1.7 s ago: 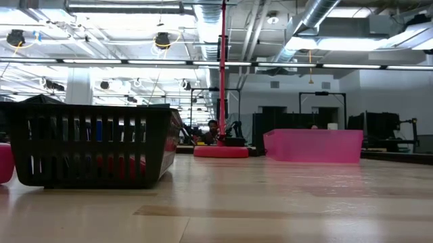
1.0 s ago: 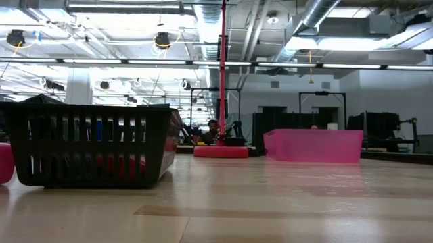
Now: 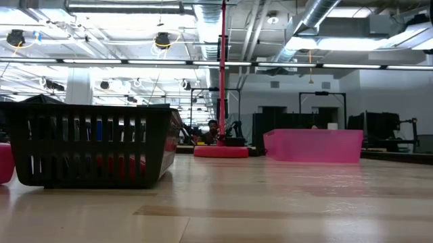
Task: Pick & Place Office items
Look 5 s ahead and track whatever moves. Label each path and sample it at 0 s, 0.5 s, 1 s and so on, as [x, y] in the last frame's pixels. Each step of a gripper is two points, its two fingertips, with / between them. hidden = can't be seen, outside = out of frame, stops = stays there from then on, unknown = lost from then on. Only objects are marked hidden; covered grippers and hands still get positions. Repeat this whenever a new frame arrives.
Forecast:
pink sticky note pad: hidden hidden hidden [296, 29] [301, 90] [309, 128] hidden hidden hidden hidden hidden
robot's left gripper: outside outside outside [168, 7]/outside outside outside outside outside [51, 64]/outside outside outside
robot's right gripper: outside outside outside [282, 20]/[285, 21] [300, 95]/[309, 95] [303, 123]/[313, 124] [294, 139]/[305, 139] [286, 119]/[299, 120] [277, 60]/[286, 69] [287, 34]/[294, 44] [290, 42]/[298, 51]

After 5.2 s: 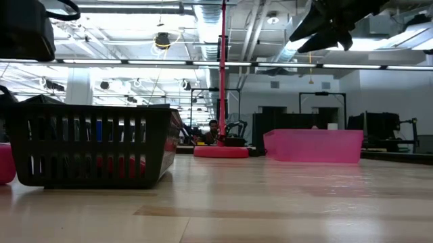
pink plastic case: [3, 163] [7, 162] hidden hidden hidden hidden hidden hidden hidden hidden [302, 1]
robot's left gripper: [1, 188]/outside [10, 177]/outside [59, 81]/[48, 68] outside outside outside outside outside outside outside outside
robot's right gripper: [290, 42]/[298, 51] [293, 36]/[299, 47] [298, 23]/[300, 35] [295, 12]/[282, 7] outside outside outside outside outside outside [290, 8]/[286, 11]

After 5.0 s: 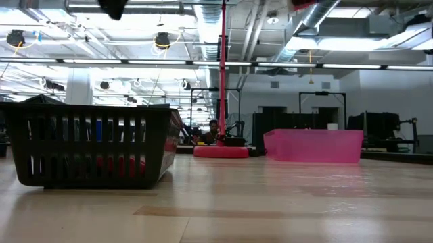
pink plastic case: [302, 1] [309, 60] [315, 120] hidden hidden hidden hidden hidden hidden hidden hidden
robot's left gripper: outside outside outside outside [137, 33]/[124, 15] [109, 101]/[103, 98] [83, 118]/[81, 121] [84, 110]/[107, 108] [59, 152]/[89, 147] [89, 158]/[114, 145] [107, 148]/[104, 148]
robot's right gripper: [290, 8]/[286, 11] [303, 84]/[311, 86] [312, 124]/[321, 126] [307, 140]/[317, 140] [284, 110]/[291, 110] [279, 52]/[279, 61] [284, 2]/[280, 21] outside/[290, 9] outside outside outside

